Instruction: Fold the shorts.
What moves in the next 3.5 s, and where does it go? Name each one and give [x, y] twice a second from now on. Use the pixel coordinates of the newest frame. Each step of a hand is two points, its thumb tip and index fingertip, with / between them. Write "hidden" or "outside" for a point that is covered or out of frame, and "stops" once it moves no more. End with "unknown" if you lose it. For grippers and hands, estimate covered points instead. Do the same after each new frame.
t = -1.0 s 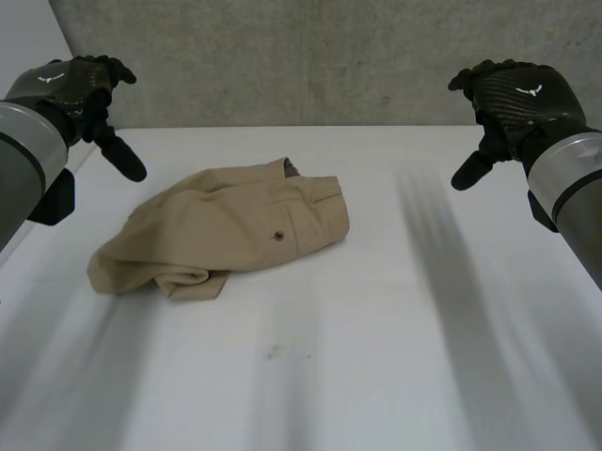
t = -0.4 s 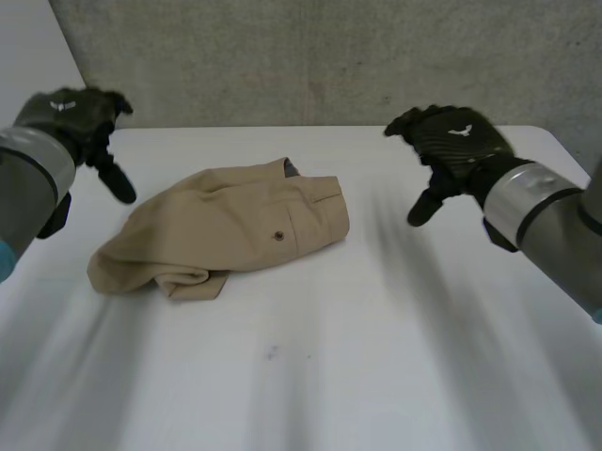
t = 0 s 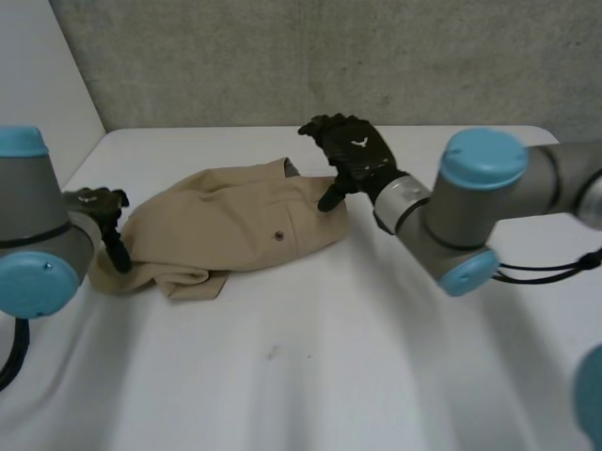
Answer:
khaki shorts: [224, 226] [228, 224] [293, 276] [293, 284] [293, 283] [288, 290] [275, 323] [277, 324]
left black-gloved robot hand: [125, 268]/[126, 203] [132, 234]/[134, 203] [182, 332]/[203, 248] [188, 292]/[208, 224] [210, 279]/[227, 233] [212, 277]/[228, 243] [186, 316]/[203, 273] [191, 332]/[212, 277]
right black-gloved robot hand: [323, 207]/[301, 132] [325, 201]/[318, 176] [429, 269]/[403, 232] [436, 294]/[412, 266] [435, 292]/[413, 264] [436, 286]/[416, 257] [436, 286]/[413, 253] [436, 302]/[410, 268]

